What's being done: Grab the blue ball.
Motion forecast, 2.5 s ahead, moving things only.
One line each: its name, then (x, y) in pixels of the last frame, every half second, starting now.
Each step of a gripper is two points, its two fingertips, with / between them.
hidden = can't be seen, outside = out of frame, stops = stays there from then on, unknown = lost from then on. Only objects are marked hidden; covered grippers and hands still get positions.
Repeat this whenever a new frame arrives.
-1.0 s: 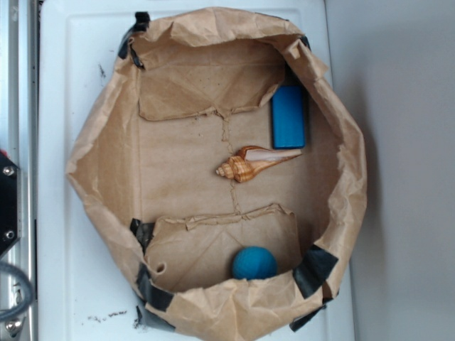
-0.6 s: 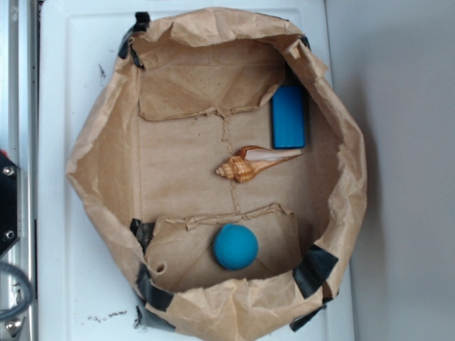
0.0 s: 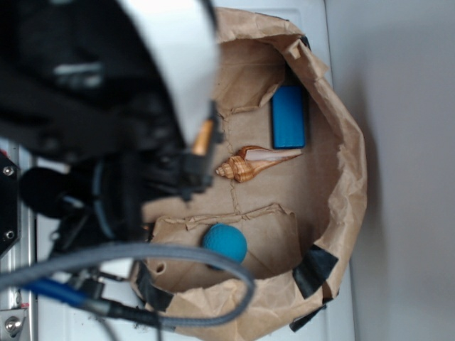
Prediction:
black robot gripper: (146, 64)/(132, 170) (191, 77)/(178, 171) (243, 106)/(231, 176) (246, 139)/(236, 199) (244, 165)/(217, 215) (251, 192)/(217, 236)

